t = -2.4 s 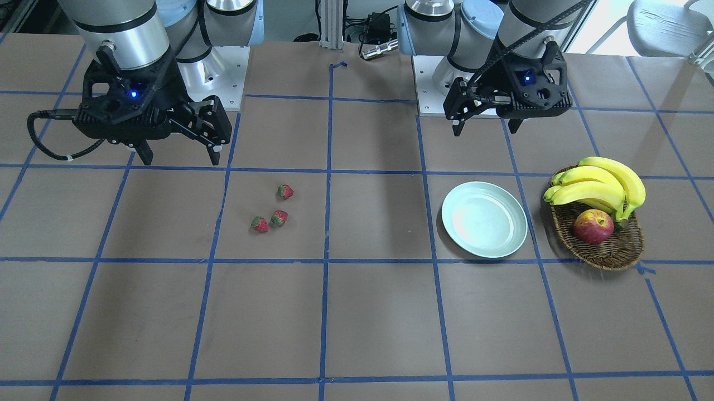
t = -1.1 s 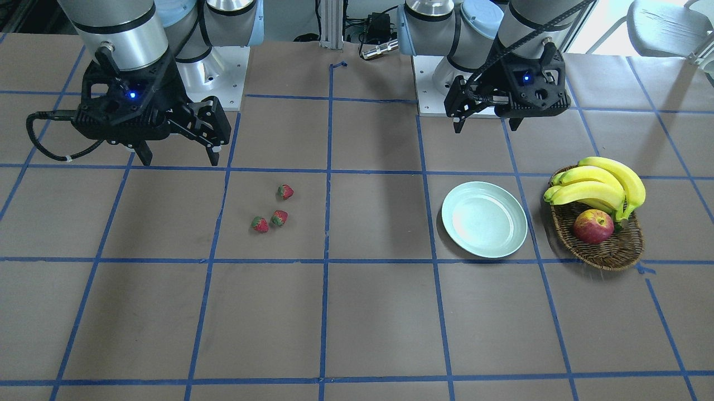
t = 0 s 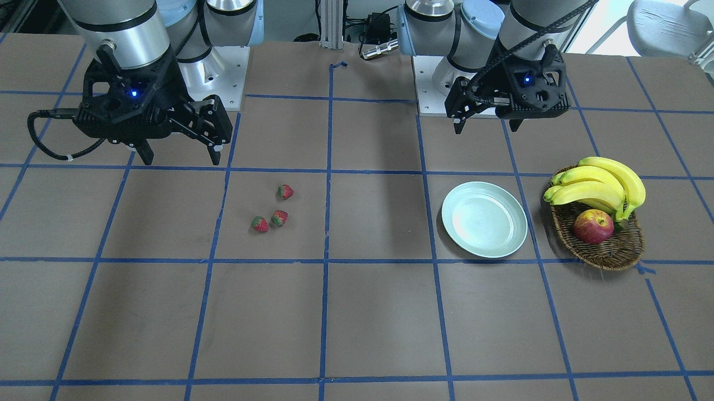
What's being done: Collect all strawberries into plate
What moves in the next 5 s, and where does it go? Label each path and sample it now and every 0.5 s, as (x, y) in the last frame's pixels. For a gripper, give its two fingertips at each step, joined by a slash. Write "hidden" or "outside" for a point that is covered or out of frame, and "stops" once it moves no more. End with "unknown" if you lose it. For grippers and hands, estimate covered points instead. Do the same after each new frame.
robot's right gripper: (216, 161)/(154, 161) (217, 169)/(156, 169) (232, 198)/(178, 199) (250, 224)/(204, 225) (258, 219)/(218, 219) (269, 227)/(231, 224) (271, 229)/(237, 227) (264, 229)/(246, 228) (262, 227)/(248, 227) stops

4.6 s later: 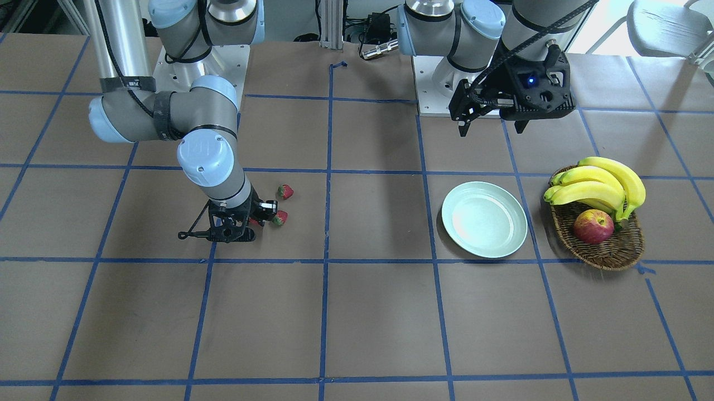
red strawberry: (255, 223) (276, 222) (296, 221) hidden hidden hidden hidden (380, 225) stops
robot's right gripper: (262, 222)/(248, 223) (260, 224)/(247, 224) (291, 225)/(277, 225) (361, 224)/(347, 224) (387, 225)/(374, 226) (386, 224)/(371, 224) (376, 216)/(337, 217) (317, 211)/(276, 206) (303, 212)/(267, 207) (298, 217)/(266, 212) (294, 220)/(266, 216)

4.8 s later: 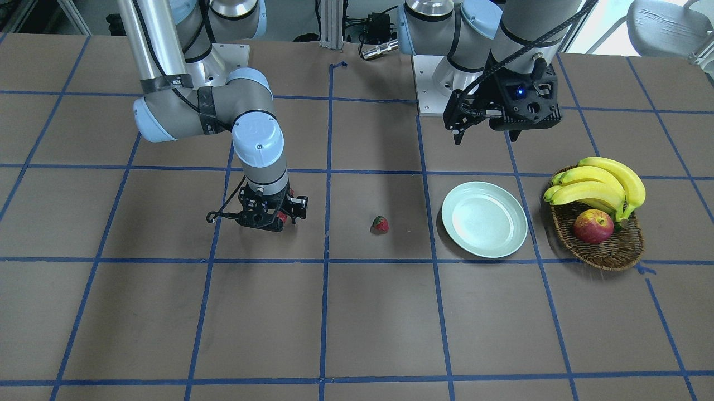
red strawberry: (279, 218) (289, 218) (299, 217) hidden hidden (358, 235) stops
red strawberry: (284, 192) hidden hidden (284, 192) (284, 192) (284, 192) (284, 192) hidden hidden (317, 196) (331, 199)
robot's left gripper: (510, 139)/(459, 142) (510, 138)/(459, 141) (512, 138)/(461, 141) (512, 138)/(461, 141) (511, 138)/(461, 142) (511, 139)/(461, 142) (515, 143)/(464, 148) (516, 145)/(465, 150) (513, 151)/(463, 157) (509, 156)/(460, 162) (518, 156)/(469, 163)
robot's right gripper: (293, 220)/(264, 215) (291, 220)/(273, 218) (295, 222)/(282, 220) (346, 221)/(333, 220) (361, 227)/(347, 227) (350, 214)/(312, 210) (302, 194)/(267, 189) (299, 195)/(269, 191) (292, 197)/(278, 195) (318, 199)/(305, 197) (366, 205)/(352, 203)

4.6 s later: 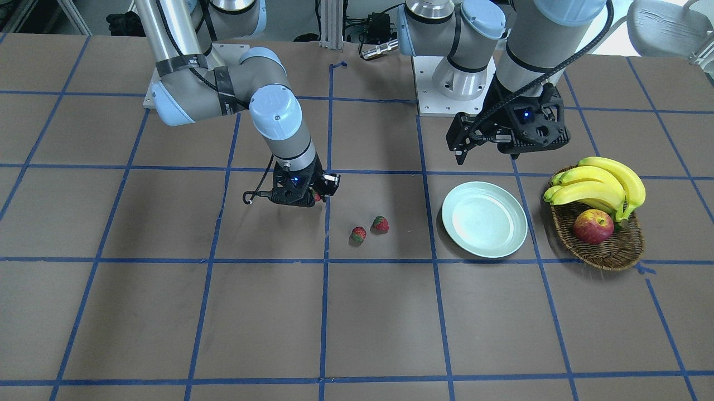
red strawberry: (358, 235) (358, 235) (358, 235) (358, 235) (358, 235) (358, 235) (358, 235) (358, 235) (358, 235) (359, 237) (410, 246)
red strawberry: (317, 196) (333, 199) (349, 202) (365, 206) (367, 206) hidden hidden hidden hidden hidden hidden
robot's left gripper: (511, 156)/(462, 162) (519, 157)/(469, 163) (518, 162)/(469, 169) (509, 167)/(461, 173) (467, 189)/(424, 190) (422, 220)/(380, 216) (392, 229)/(353, 222) (380, 235)/(344, 227) (374, 236)/(346, 230) (366, 239)/(355, 236) (395, 244)/(381, 242)
robot's right gripper: (324, 199)/(311, 198) (368, 205)/(355, 204) (376, 209)/(357, 208) (372, 206)/(333, 204) (302, 174)/(253, 172) (229, 137)/(169, 143) (202, 137)/(139, 142) (197, 142)/(133, 143) (199, 147)/(136, 147) (203, 152)/(142, 152) (207, 160)/(148, 160)

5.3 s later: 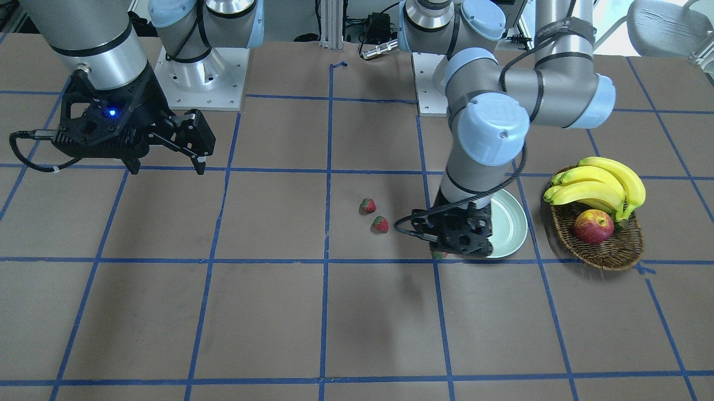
red strawberry: (380, 225) (380, 225) (380, 225) (380, 225) (380, 225) (380, 225) (380, 225) (382, 226) (387, 229) (435, 237) (480, 229)
red strawberry: (440, 251) (468, 243) (496, 235) (505, 234) stops
robot's left gripper: (447, 249)/(433, 248) (517, 240)/(504, 240) (515, 229)/(500, 229) (517, 227)/(478, 231) (457, 223)/(422, 235) (413, 213)/(382, 231) (401, 213)/(372, 233) (390, 214)/(370, 228) (390, 224)/(380, 230) (458, 232)/(446, 238) (495, 219)/(483, 225)
robot's right gripper: (201, 169)/(141, 169) (198, 178)/(137, 177) (201, 183)/(141, 182) (202, 184)/(143, 183) (203, 185)/(144, 184) (208, 188)/(150, 187) (210, 189)/(154, 188) (200, 190)/(142, 188) stops

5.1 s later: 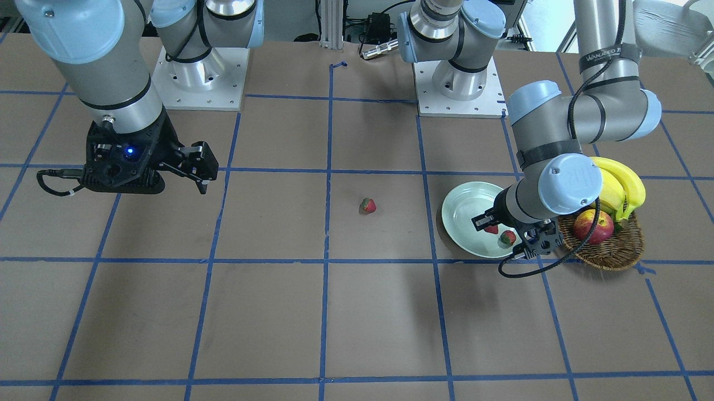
red strawberry: (491, 227) (493, 237) (494, 244) stops
red strawberry: (367, 206) (367, 206) (367, 206) (367, 206) (367, 206) (378, 214) (399, 223) (436, 228) (472, 233) (479, 235) (477, 236)
robot's left gripper: (497, 216)/(481, 224) (500, 209)/(465, 225) (436, 197)/(403, 216) (394, 195)/(365, 214) (382, 194)/(357, 212) (371, 206)/(361, 213) (413, 219)/(401, 225) (474, 218)/(461, 222) (497, 215)/(475, 220) (525, 211)/(483, 220) (548, 171)/(497, 179)

